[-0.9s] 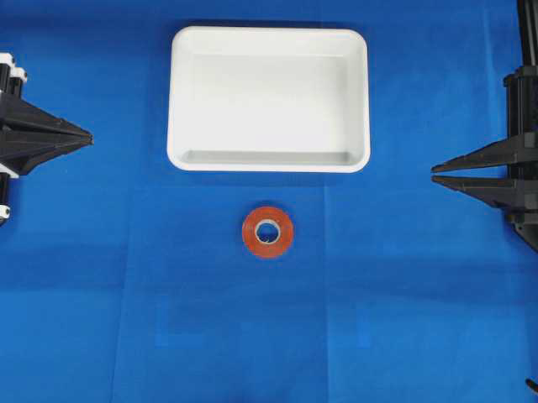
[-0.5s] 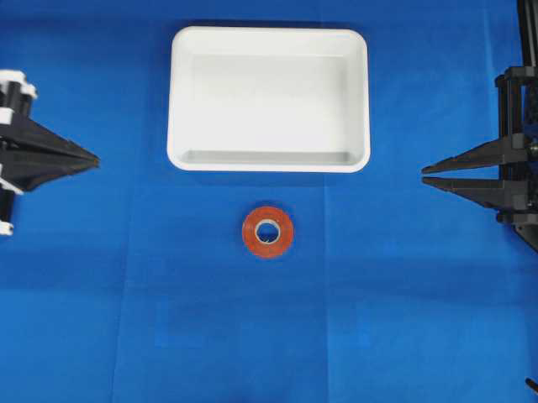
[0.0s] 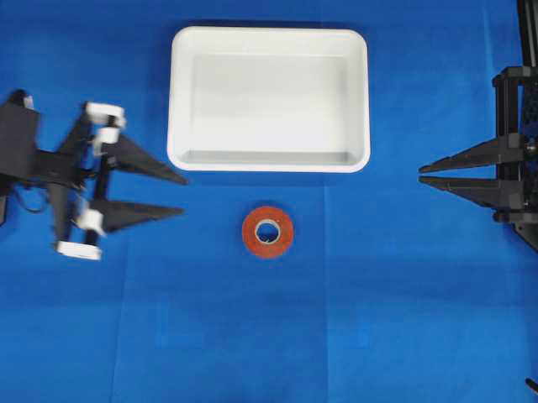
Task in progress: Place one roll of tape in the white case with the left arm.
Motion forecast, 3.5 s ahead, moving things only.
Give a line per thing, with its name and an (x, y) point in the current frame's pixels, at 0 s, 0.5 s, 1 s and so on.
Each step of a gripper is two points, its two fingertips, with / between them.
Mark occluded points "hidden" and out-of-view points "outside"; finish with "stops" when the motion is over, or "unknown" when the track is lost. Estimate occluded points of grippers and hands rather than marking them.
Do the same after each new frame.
orange tape roll: (267, 232) (267, 232) (267, 232) (267, 232) (264, 232) (257, 197) (254, 138) (255, 102)
left gripper: (187, 181)/(184, 211) (219, 188)/(215, 234) (251, 195)/(246, 257) (275, 203)/(269, 269) (268, 208)/(262, 257) (258, 173)/(256, 222) (250, 114)/(258, 163) (248, 79)/(261, 126)
right gripper: (419, 170)/(419, 179) (414, 172)/(414, 181) (410, 174)/(410, 183) (406, 175)/(406, 185) (406, 175)/(406, 185) (404, 177)/(404, 186) stops

